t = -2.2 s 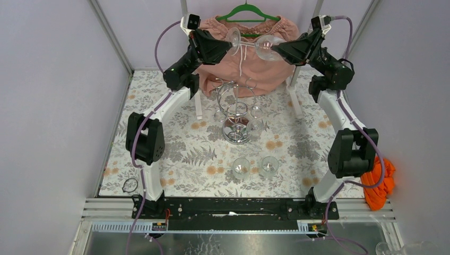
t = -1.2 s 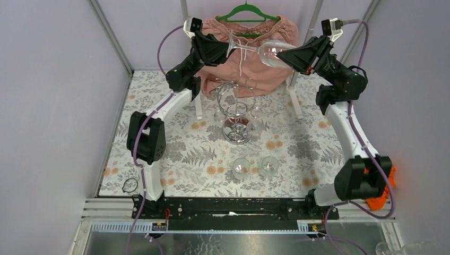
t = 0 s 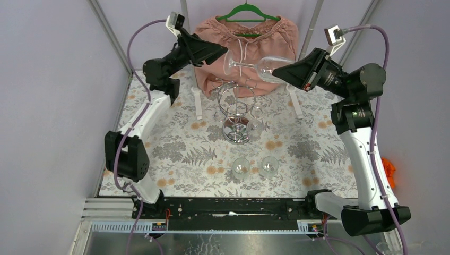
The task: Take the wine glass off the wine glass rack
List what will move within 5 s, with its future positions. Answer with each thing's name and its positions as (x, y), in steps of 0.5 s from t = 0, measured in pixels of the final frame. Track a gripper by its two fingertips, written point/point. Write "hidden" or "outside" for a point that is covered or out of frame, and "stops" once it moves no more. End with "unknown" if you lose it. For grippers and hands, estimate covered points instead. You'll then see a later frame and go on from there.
clear wine glass: (262, 68) (266, 72) (243, 73) (205, 96) (186, 131) (179, 154) (180, 161) stops
robot's left gripper: (226, 47)/(219, 44) (200, 42)/(207, 37) (149, 59)/(161, 52) (119, 74)/(133, 65) (113, 77)/(128, 67) (109, 79)/(124, 69) (114, 82)/(129, 73) (114, 84)/(129, 75) stops
robot's right gripper: (275, 71)/(275, 70) (277, 74)/(278, 74) (245, 70)/(247, 70) (203, 99)/(206, 98) (179, 139)/(181, 137) (174, 163)/(176, 161) (177, 170)/(179, 167) (178, 170)/(180, 167) (178, 170)/(180, 168) (177, 171)/(181, 165) (174, 169)/(178, 163)

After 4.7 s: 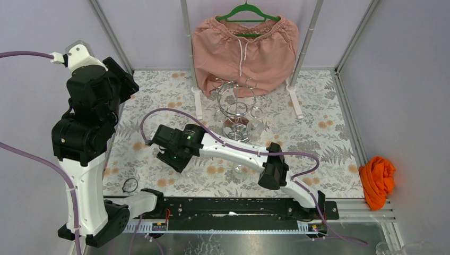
clear wine glass: (257, 122) (257, 122) (257, 122) (257, 122) (257, 122) (257, 122) (257, 122) (257, 123) (259, 123) (262, 123) (268, 119)
robot's left gripper: (116, 84)/(131, 75) (116, 85)/(131, 76) (122, 84)/(137, 76) (145, 81)/(159, 75) (156, 78)/(169, 72) (157, 78)/(170, 73) (158, 79)/(171, 73) (158, 79)/(172, 74) (159, 79)/(172, 74) stops
robot's right gripper: (177, 171)/(181, 165) (171, 165)/(176, 159) (182, 140)/(188, 134) (245, 99)/(252, 97) (266, 104)/(272, 105) (266, 108)/(272, 110) (262, 112)/(268, 113) (258, 113)/(262, 115) (261, 112)/(263, 113) (261, 113)/(261, 113) (267, 111)/(267, 111)

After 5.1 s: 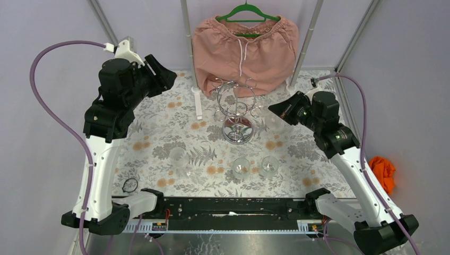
clear wine glass: (270, 118) (276, 105) (272, 75) (256, 69) (241, 63) (232, 63) (221, 68) (209, 69) (203, 72) (200, 75) (199, 77)
robot's left gripper: (164, 79)/(177, 74) (169, 79)/(182, 74) (184, 76)/(195, 72) (203, 70)/(208, 68) (199, 64)/(196, 67) (198, 67)/(192, 72) (199, 68)/(193, 71) (191, 74)/(185, 79) (188, 79)/(184, 82) (186, 82)/(183, 86) (186, 85)/(184, 87)
robot's right gripper: (271, 107)/(271, 107) (279, 96)/(279, 96) (279, 73)/(279, 73) (268, 61)/(268, 61) (268, 60)/(268, 60) (263, 57)/(263, 57) (248, 61)/(248, 61) (240, 58)/(240, 58) (234, 62)/(234, 62) (235, 62)/(231, 63) (238, 63)/(217, 70)

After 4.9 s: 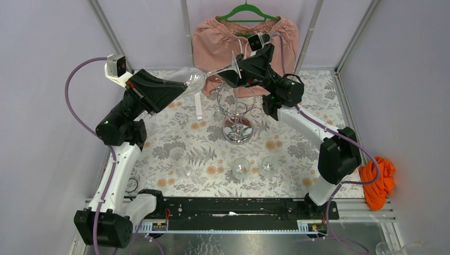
clear wine glass: (200, 77) (182, 64) (166, 54) (168, 79) (171, 86) (184, 75) (205, 80) (213, 111) (209, 135) (204, 147) (205, 156)
robot's left gripper: (186, 85)/(184, 87) (176, 75)/(175, 77) (163, 58)/(166, 58) (165, 81)/(168, 80) (169, 92)/(173, 92) (192, 65)/(196, 65) (204, 73)/(208, 73) (213, 113)/(216, 115) (204, 136)/(207, 138) (203, 150)/(206, 152) (206, 158)/(209, 160)
robot's right gripper: (238, 62)/(218, 70) (236, 67)/(215, 77) (233, 79)/(225, 86) (242, 86)/(251, 89) (245, 90)/(257, 94) (244, 91)/(257, 94) (242, 91)/(255, 95) stops

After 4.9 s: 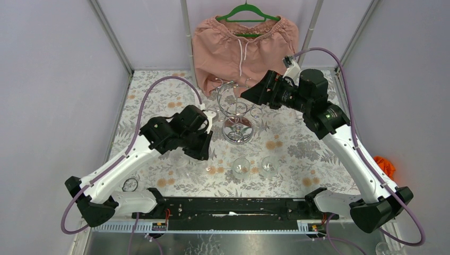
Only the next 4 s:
robot's left gripper: (206, 158)/(209, 160) (212, 159)/(215, 161) (213, 159)/(216, 161) (215, 158)/(218, 159) (215, 159)/(218, 160) (213, 153)/(220, 156) (210, 136)/(219, 138) (181, 105)/(194, 103) (180, 97)/(193, 93)
robot's right gripper: (242, 94)/(255, 98) (244, 93)/(257, 97) (245, 93)/(258, 97) (247, 94)/(260, 97) (247, 94)/(260, 98) (247, 95)/(260, 99) (251, 97)/(266, 101) (264, 95)/(283, 100) (269, 97)/(290, 102)

